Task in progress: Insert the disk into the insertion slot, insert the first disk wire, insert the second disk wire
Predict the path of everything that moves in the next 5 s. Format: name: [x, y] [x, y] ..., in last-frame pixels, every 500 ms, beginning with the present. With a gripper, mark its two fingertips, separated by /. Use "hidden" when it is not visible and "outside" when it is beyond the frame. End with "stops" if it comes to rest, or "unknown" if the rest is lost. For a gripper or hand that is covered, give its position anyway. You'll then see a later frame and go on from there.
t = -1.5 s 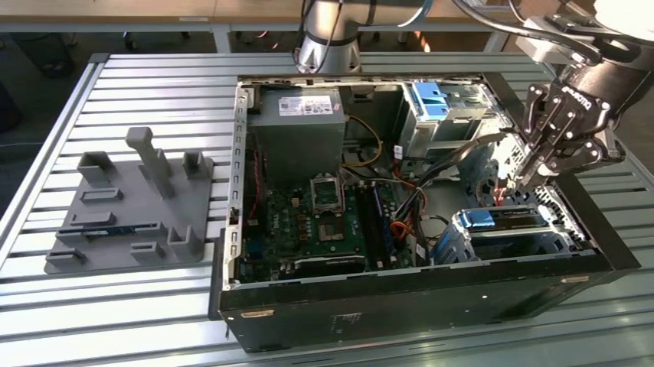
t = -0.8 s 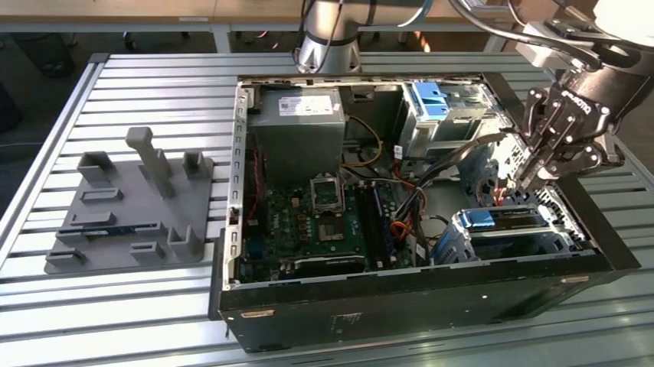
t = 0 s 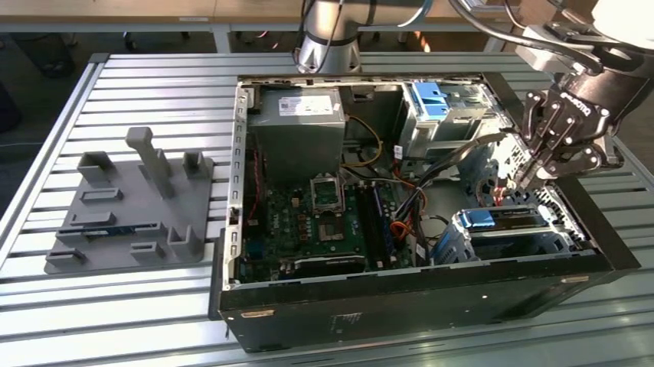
gripper: [526, 183]/[530, 189] [526, 184]/[529, 188] [526, 184]/[529, 188] [525, 185]/[528, 189] [526, 188]/[529, 192] [528, 190]/[530, 194] [526, 190]/[529, 195] [524, 191]/[527, 195] [524, 191]/[527, 195] [525, 194]/[528, 198] [526, 198]/[529, 203]

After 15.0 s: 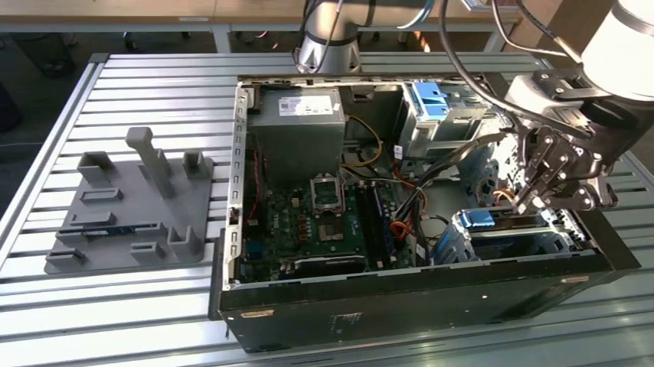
gripper: [523, 208]/[526, 212] [522, 208]/[526, 215] [524, 200]/[533, 214] [532, 191]/[541, 205] [544, 179]/[554, 193] [545, 177]/[556, 191] [546, 177]/[556, 191] [546, 177]/[557, 191] [541, 170]/[551, 184] [530, 157]/[540, 169] [521, 148]/[529, 160]

